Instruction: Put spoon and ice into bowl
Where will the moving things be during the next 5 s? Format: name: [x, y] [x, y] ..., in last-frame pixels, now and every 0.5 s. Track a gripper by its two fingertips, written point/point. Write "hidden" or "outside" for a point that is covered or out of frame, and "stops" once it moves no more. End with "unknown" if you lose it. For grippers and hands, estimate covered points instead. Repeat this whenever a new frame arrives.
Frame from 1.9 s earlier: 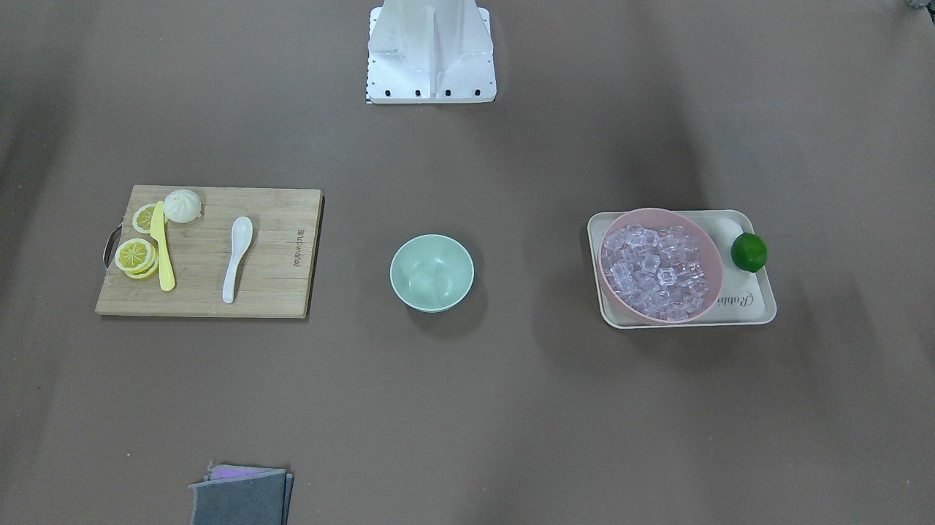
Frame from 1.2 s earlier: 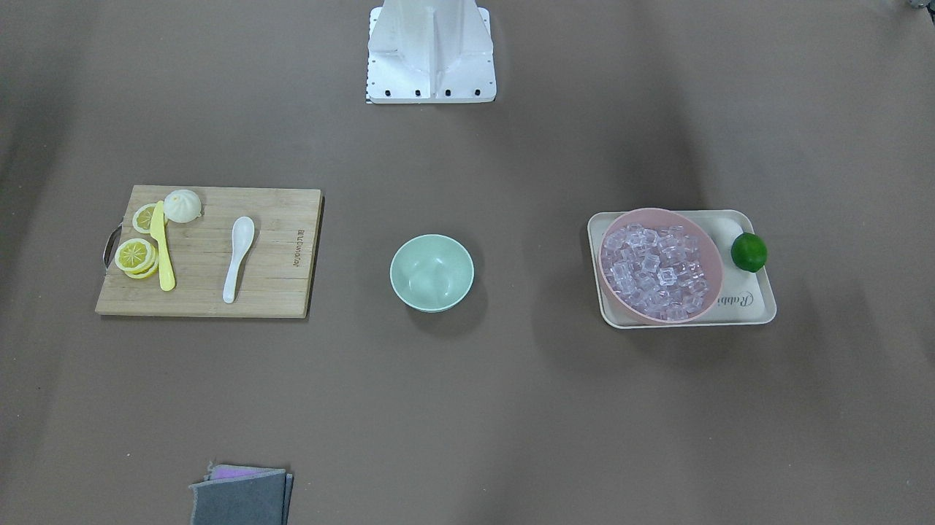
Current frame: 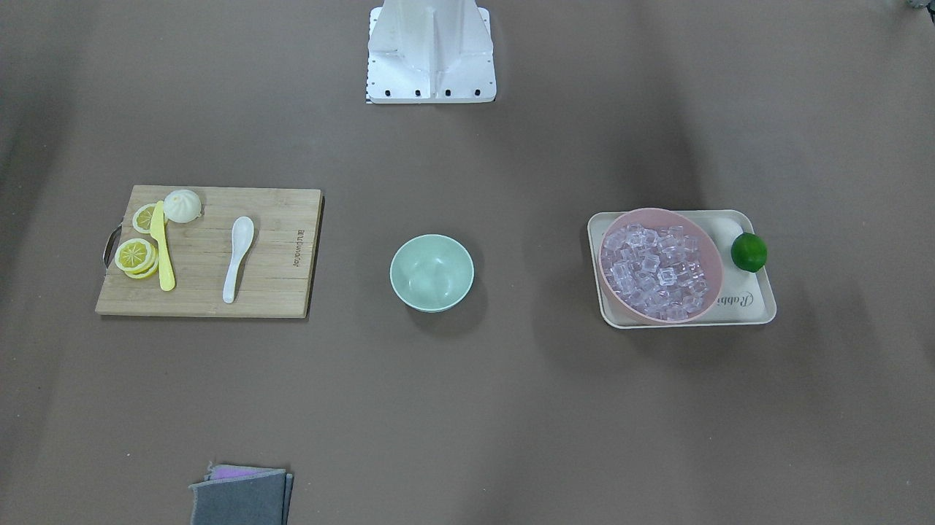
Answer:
robot's left gripper: outside outside outside outside [921, 212]/[870, 207] [819, 237]/[765, 236] [761, 248]/[707, 247] [736, 258]/[680, 257] [725, 259]/[669, 258] stops
robot's right gripper: outside outside outside outside outside [39, 230]/outside [154, 251]/[101, 254] [217, 259]/[165, 265] [244, 268]/[200, 274] [251, 272]/[215, 277] [242, 275]/[233, 276]

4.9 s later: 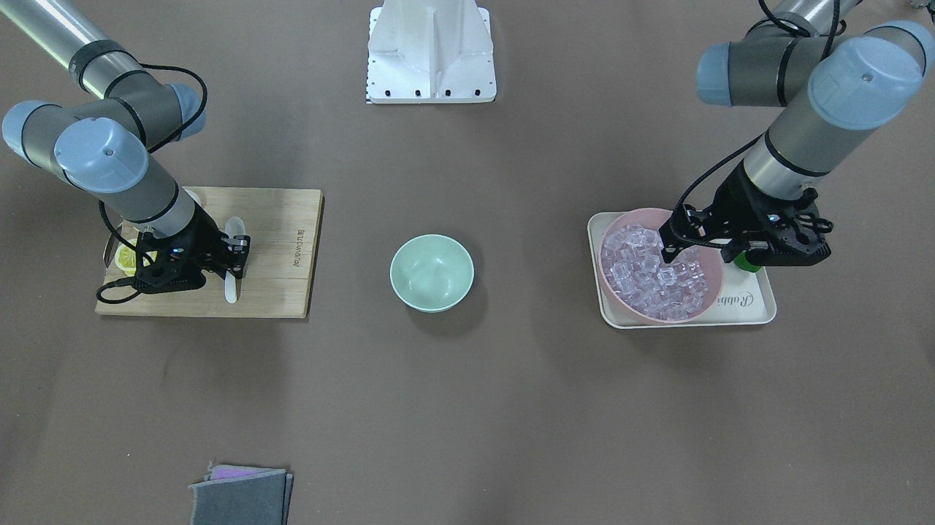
white spoon: [232, 257] [276, 261] [322, 267] [385, 281] [400, 287] [418, 286] stops
clear ice cube: [650, 264] [650, 264] [650, 264] [650, 264] [650, 264] [650, 264] [650, 264] [650, 264] [650, 264] [650, 264] [630, 261]
robot's left gripper: [722, 259]/[667, 259] [726, 264]/[670, 265] [716, 268]/[661, 268] [704, 265]/[651, 264] [692, 261]/[641, 259] [678, 258]/[631, 255] [670, 261]/[631, 258] [666, 262]/[636, 260] [663, 264]/[640, 262] stops
robot's right gripper: [242, 275]/[232, 276] [259, 277]/[249, 278] [324, 287]/[315, 286] [384, 302]/[375, 299] [397, 307]/[388, 304] [400, 310]/[382, 302] [364, 306]/[316, 290] [237, 297]/[187, 286] [111, 292]/[59, 286] [0, 278]/outside outside

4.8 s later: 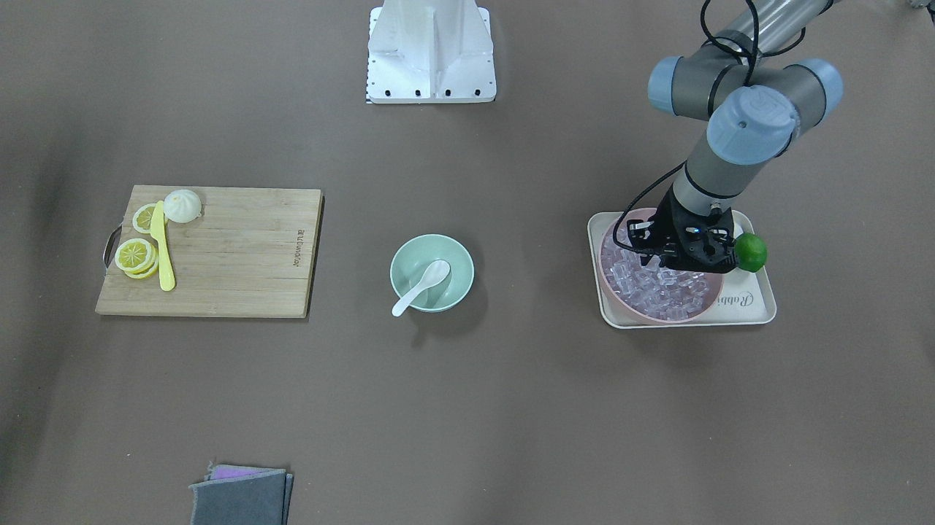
clear ice cube: [652, 262] [599, 258] [546, 254] [484, 260] [433, 266] stops
robot's left gripper: [659, 263]/[644, 262] [636, 260]/[620, 257] [552, 254]/[536, 252] [461, 260]/[446, 258] [469, 266]/[426, 260] [664, 275]/[600, 263] [908, 250]/[840, 232] outside/[913, 194] outside outside outside

